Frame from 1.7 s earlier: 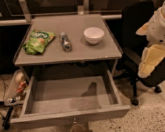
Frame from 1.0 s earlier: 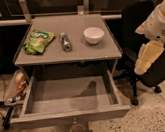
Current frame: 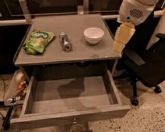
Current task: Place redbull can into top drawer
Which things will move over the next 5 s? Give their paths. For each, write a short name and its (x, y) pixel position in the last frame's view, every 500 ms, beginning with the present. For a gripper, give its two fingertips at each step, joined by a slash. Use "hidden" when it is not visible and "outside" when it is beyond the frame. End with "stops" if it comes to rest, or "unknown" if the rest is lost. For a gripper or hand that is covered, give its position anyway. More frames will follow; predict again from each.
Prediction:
robot gripper: (116, 54)/(118, 21) (102, 49)/(106, 18) (86, 40)/(93, 13) (81, 37)/(89, 11) (73, 37)/(84, 13) (65, 38)/(78, 15) (56, 39)/(73, 18) (53, 42)/(70, 25) (54, 44)/(71, 29) (54, 47)/(72, 32) (51, 48)/(68, 34)

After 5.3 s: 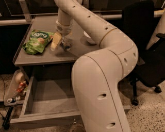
blue and silver Red Bull can: (64, 43) (65, 43) (64, 44) (66, 41) (71, 40) (75, 45) (75, 48) (78, 55) (80, 68) (80, 71) (79, 78)
robot gripper: (53, 50)/(70, 35) (55, 49)/(68, 37) (59, 47)/(65, 39) (61, 44)/(68, 36) (66, 43)/(72, 35) (70, 48)/(77, 40) (70, 52)/(78, 44) (72, 58)/(80, 50) (73, 71)/(82, 63) (73, 74)/(82, 67) (72, 81)/(81, 73)

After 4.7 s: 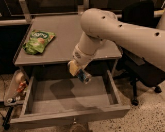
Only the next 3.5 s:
blue and silver Red Bull can: (80, 72) (78, 81) (76, 89) (75, 94) (74, 92) (73, 92) (71, 93) (69, 94)
robot gripper: (73, 76)/(82, 68) (72, 83)/(80, 76) (71, 91)/(79, 85) (69, 95)/(77, 89) (68, 93)/(77, 88) (67, 93)/(77, 87) (64, 93)/(78, 87) (60, 94)/(81, 86)

